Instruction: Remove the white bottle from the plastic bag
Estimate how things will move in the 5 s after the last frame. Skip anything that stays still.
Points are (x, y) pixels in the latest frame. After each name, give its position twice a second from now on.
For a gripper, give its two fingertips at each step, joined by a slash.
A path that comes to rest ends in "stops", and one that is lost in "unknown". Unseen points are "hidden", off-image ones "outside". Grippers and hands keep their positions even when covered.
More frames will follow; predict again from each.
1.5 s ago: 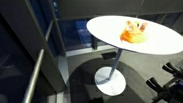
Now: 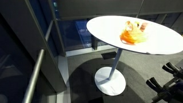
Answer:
gripper: outside outside/(152, 0) (158, 7)/(148, 8) (156, 8)/(147, 10) (156, 12)/(146, 14) (149, 21)/(141, 23) (145, 24)/(139, 26) (145, 25)/(139, 27) (146, 26)/(141, 27) (146, 25)/(142, 26) (147, 24)/(144, 25)

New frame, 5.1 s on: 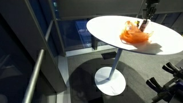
white bottle: (144, 28) (149, 18) (152, 9) (152, 9) (149, 15) (145, 20) (142, 23) stops
gripper: (147, 23)/(145, 24) (152, 14)/(150, 14) (156, 5)/(153, 5) (155, 5)/(152, 5) (153, 12)/(149, 12) (148, 17)/(145, 17) (145, 21)/(142, 21) (146, 20)/(140, 20) (146, 15)/(138, 15) (153, 9)/(144, 10) (167, 4)/(155, 5)

